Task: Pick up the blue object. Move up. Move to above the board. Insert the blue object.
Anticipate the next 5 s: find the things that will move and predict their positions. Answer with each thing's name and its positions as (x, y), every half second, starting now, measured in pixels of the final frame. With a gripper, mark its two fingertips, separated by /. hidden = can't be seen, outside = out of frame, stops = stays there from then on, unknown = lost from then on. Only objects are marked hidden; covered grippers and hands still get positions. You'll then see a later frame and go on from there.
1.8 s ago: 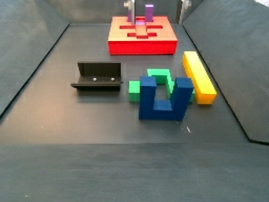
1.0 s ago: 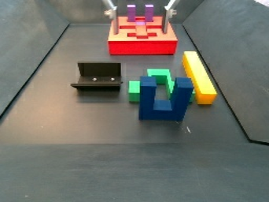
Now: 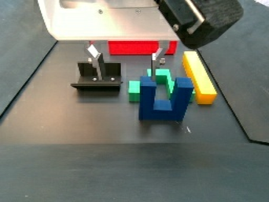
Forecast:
blue U-shaped block: (164, 99) (164, 99) (164, 99) (164, 99) (164, 99) (162, 97) (161, 97) (161, 97) (165, 75) (174, 26) (171, 4)
gripper: (103, 76)/(150, 78) (108, 75)/(153, 78) (116, 79)/(158, 79) (122, 87)/(161, 87) (123, 93)/(162, 93) (134, 91)/(151, 91) (134, 93)/(152, 92) (133, 91)/(150, 92) (133, 74)/(153, 74) (134, 11)/(160, 12) outside

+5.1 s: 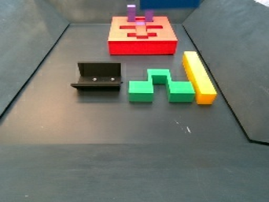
blue U-shaped block: (170, 2) hidden hidden hidden hidden (142, 0) (138, 7) (138, 17) (140, 19) (141, 20) (143, 22)
gripper: outside outside outside outside outside outside outside (120, 11)/(131, 12) (123, 13)/(135, 13) (123, 13)/(135, 14) (127, 16)/(138, 16)

